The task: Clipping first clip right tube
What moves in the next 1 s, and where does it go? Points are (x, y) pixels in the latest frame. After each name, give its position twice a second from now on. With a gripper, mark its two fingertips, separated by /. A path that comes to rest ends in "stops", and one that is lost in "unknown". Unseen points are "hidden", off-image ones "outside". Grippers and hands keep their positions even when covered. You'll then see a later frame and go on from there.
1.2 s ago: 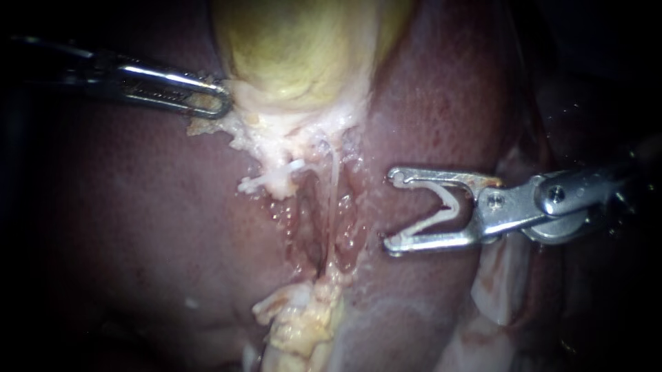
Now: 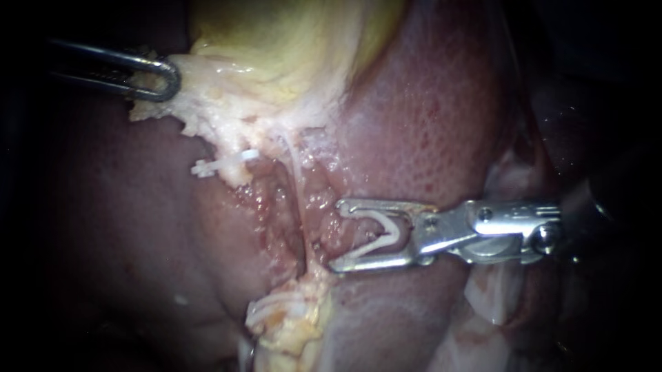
white surgical clip: (371, 234) (346, 269) (327, 310)
right gripper: (339, 206)/(330, 266) (310, 244)/(310, 303) (284, 287)/(296, 348)

